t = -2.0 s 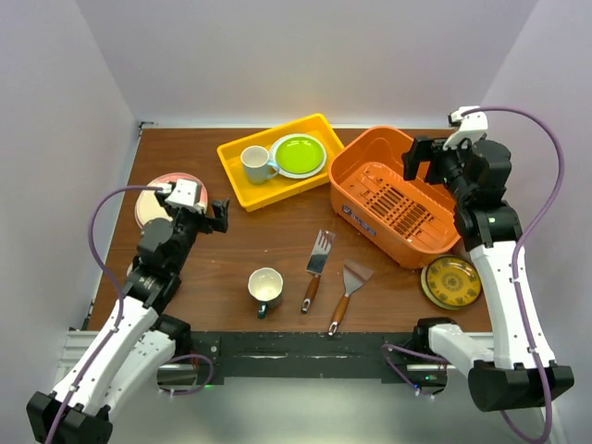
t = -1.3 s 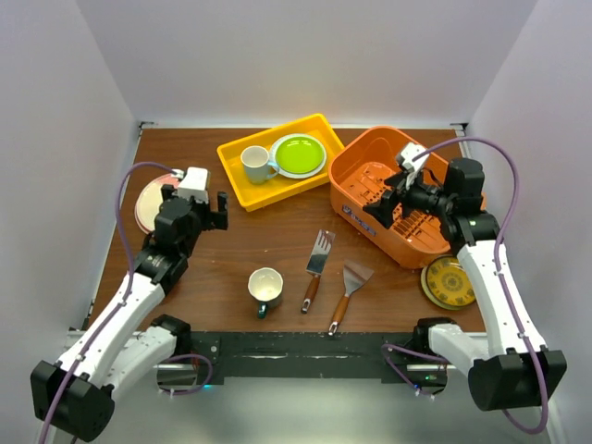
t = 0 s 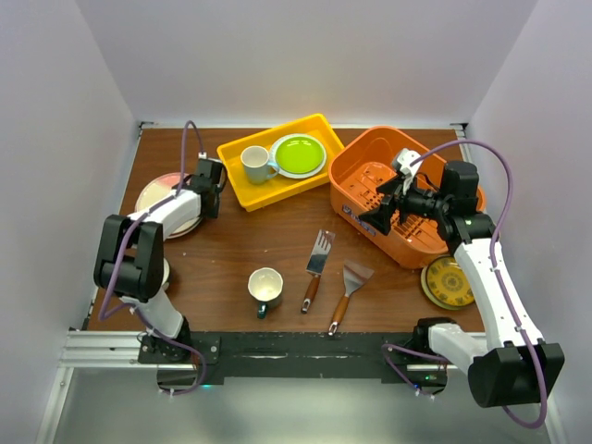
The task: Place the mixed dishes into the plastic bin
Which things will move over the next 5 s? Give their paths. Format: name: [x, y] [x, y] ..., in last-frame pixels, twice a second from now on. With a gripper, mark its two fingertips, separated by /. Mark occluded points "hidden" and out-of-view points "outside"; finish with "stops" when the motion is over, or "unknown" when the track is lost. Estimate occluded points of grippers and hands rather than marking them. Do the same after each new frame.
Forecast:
pink and cream plate: [171, 205] [171, 205] [179, 206] [187, 208] [191, 211] [190, 215] [189, 218] [187, 219] [187, 219] [184, 210] [234, 163]
robot's left gripper: [195, 211]/[207, 213] [199, 212]/[202, 213] [205, 203]/[205, 203] [203, 201]/[203, 201] [205, 203]/[205, 203] [204, 203]/[204, 203] [204, 204]/[204, 204] [205, 206]/[205, 206] [208, 208]/[208, 208] [210, 209]/[215, 210] [180, 184]/[216, 194]
robot's right gripper: [359, 215]/[376, 189] [359, 215]/[376, 190] [359, 215]/[376, 190] [359, 215]/[375, 190] [357, 217]/[372, 193] [338, 221]/[349, 199] [257, 202]/[272, 184] [213, 201]/[235, 202] [192, 202]/[212, 207] [198, 205]/[201, 207] [247, 159]/[249, 161]

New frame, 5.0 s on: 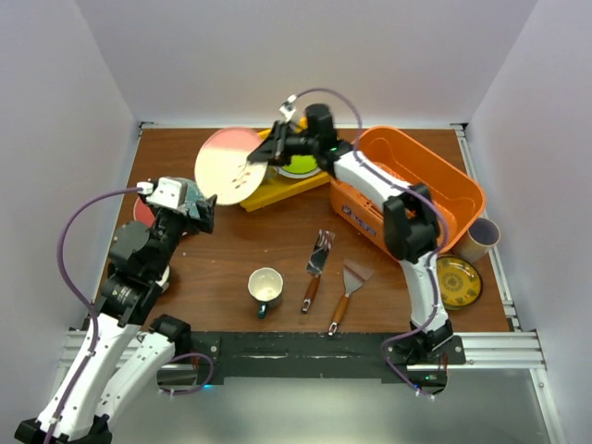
pink and cream plate: [231, 166] [290, 154] [347, 155] [366, 158] [375, 158] [377, 160] [378, 162] [379, 171] [381, 183] [375, 188] [375, 194]
robot's left gripper: [180, 184]/[216, 194] [184, 198]/[219, 208] stops
robot's right gripper: [247, 159]/[249, 161] [316, 143]/[316, 143] [372, 156]/[373, 156] [388, 159]/[389, 160] [395, 160]/[396, 161] [397, 161]/[398, 162] [397, 163]/[398, 164] [397, 167]/[398, 168] [391, 185]/[394, 186] [389, 189]/[398, 192] [385, 196]/[402, 201]

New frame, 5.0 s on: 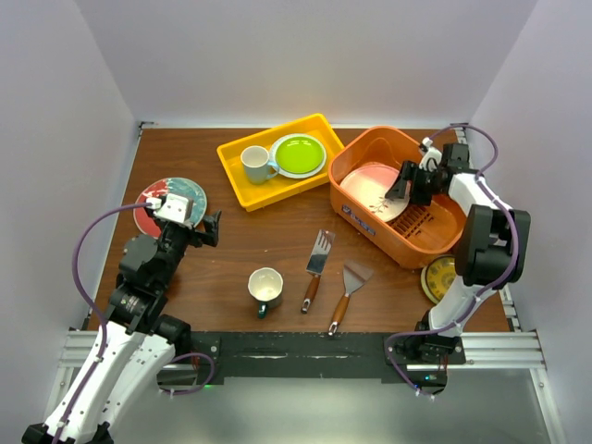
robot's right gripper: [385, 196]/[401, 201] [382, 198]/[405, 203] [385, 197]/[410, 199] [391, 191]/[418, 188] [394, 189]/[420, 180] [396, 185]/[422, 171] [393, 186]/[418, 171] [393, 190]/[417, 172] [394, 194]/[418, 173] [397, 201]/[422, 177] [402, 220]/[427, 192]

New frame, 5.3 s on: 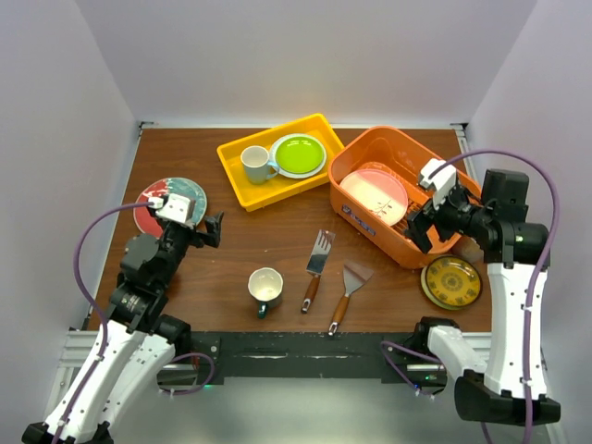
robot's right gripper: [403, 231]/[428, 202] [407, 244]/[433, 217] [415, 253]/[442, 226] [417, 259]/[444, 233] [421, 267]/[448, 241] [428, 272]/[457, 247] [439, 274]/[470, 251] [458, 283]/[492, 266] [464, 296]/[496, 285] [466, 293]/[492, 287] [472, 289]/[482, 288]

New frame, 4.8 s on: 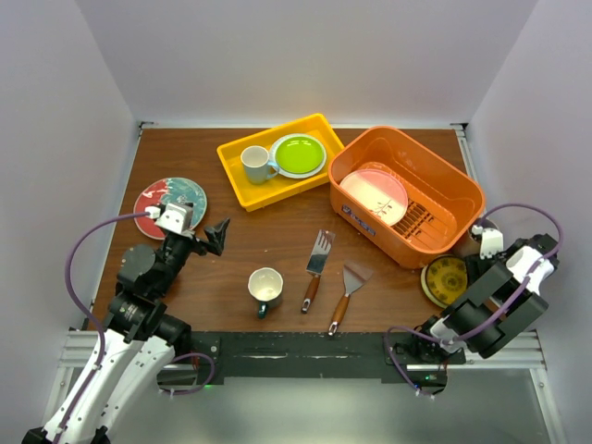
yellow patterned plate: [452, 281] [450, 287] [450, 290] [449, 290] [448, 290] [447, 290] [447, 289] [453, 285] [467, 275] [483, 260] [495, 235]
robot's left gripper: [193, 203]/[228, 217] [194, 203]/[228, 217] [194, 203]/[228, 217] [194, 203]/[228, 217] [194, 203]/[228, 217] [194, 203]/[229, 217] [194, 203]/[229, 217] [195, 203]/[229, 217] [195, 203]/[230, 218] [196, 204]/[231, 218] [218, 209]/[248, 224]
robot's right gripper: [467, 291]/[484, 288] [477, 288]/[479, 287] [476, 288]/[478, 288] [468, 290]/[482, 288] [464, 292]/[484, 289] [462, 292]/[479, 290] [473, 287]/[475, 286] [480, 279]/[482, 279] [494, 269]/[495, 268] [516, 252]/[518, 252] [533, 223]/[534, 222]

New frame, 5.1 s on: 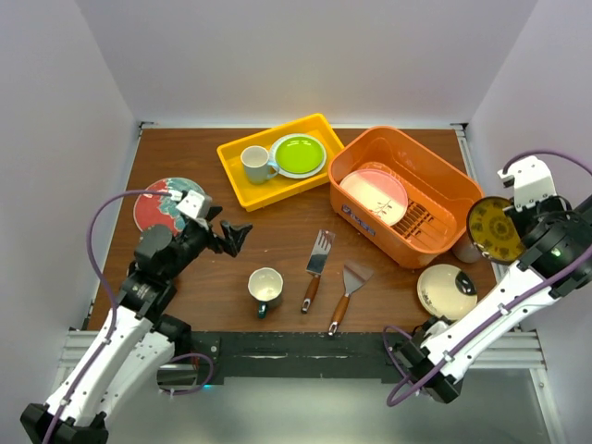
yellow patterned plate: [497, 230] [479, 210] [423, 205] [399, 208] [375, 211] [345, 223] [327, 222] [322, 213] [332, 198] [372, 175] [400, 182]
robot's left gripper: [223, 208]/[251, 224] [249, 202]/[271, 220] [272, 197]/[289, 215] [314, 195]/[335, 211] [337, 202]/[344, 207] [320, 217]/[320, 217] [298, 226]/[298, 226] [299, 217]/[299, 217] [289, 212]/[305, 219] [246, 192]/[277, 209] [211, 212]/[246, 229]
robot's right gripper: [531, 220]/[532, 219] [513, 199]/[514, 198] [452, 190]/[454, 189] [398, 193]/[399, 192] [392, 192]/[392, 192] [373, 211]/[386, 196] [354, 222]/[366, 205] [343, 218]/[350, 209] [349, 198]/[350, 198] [396, 172]/[397, 171] [423, 183]/[424, 182]

